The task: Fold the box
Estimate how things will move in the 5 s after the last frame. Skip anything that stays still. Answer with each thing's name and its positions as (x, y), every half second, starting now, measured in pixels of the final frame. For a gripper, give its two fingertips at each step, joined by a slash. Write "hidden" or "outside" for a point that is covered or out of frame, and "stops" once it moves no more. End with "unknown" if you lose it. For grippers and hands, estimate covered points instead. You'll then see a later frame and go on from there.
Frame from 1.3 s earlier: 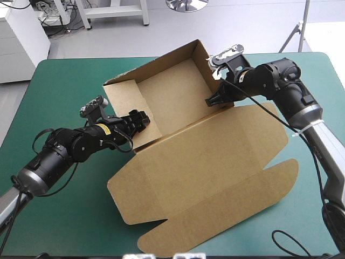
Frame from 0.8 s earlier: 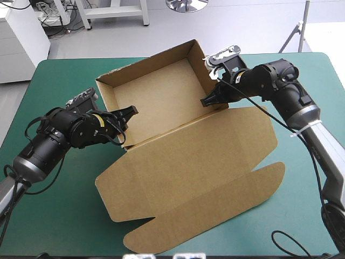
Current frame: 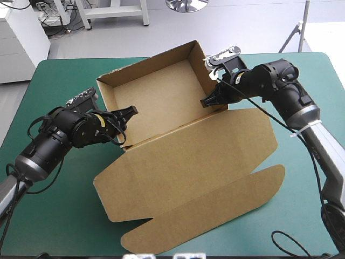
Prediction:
brown cardboard box: (184, 153) (176, 157) (177, 162) (182, 168) (182, 169) (182, 169) (182, 169) (182, 168) stops
left gripper: (120, 119)/(124, 120) (115, 122)/(120, 122) (120, 122)/(124, 122) (129, 130)/(133, 130) (130, 134)/(134, 134) (128, 134)/(133, 134) (125, 134)/(134, 134) (121, 130)/(137, 129) (115, 112)/(136, 110) (101, 86)/(126, 91) (80, 127)/(98, 145)
right gripper: (214, 99)/(218, 98) (211, 105)/(215, 103) (214, 113)/(218, 112) (217, 121)/(221, 120) (218, 125)/(222, 124) (218, 125)/(222, 124) (215, 127)/(227, 125) (210, 122)/(231, 119) (208, 108)/(231, 105) (210, 100)/(232, 96) (208, 104)/(230, 100)

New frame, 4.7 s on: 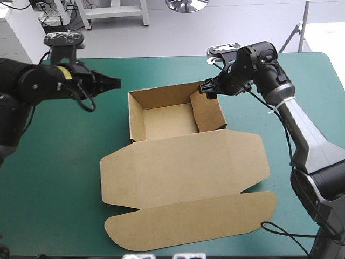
brown cardboard box: (184, 167) (184, 167) (200, 158) (215, 148) (248, 139) (287, 130) stops
left gripper: (93, 75)/(120, 84) (71, 163)/(83, 187) (72, 177)/(83, 204) (73, 189)/(84, 219) (74, 195)/(85, 226) (74, 194)/(85, 226) (74, 194)/(85, 226) (74, 195)/(85, 226) (76, 196)/(86, 227) stops
right gripper: (210, 99)/(232, 95) (207, 108)/(229, 103) (221, 99)/(236, 95) (236, 88)/(244, 86) (280, 89)/(284, 89) (334, 101)/(340, 102) (323, 98)/(344, 101) (331, 43)/(344, 46) (286, 130)/(298, 102) (276, 176)/(289, 142) (269, 219)/(284, 179)

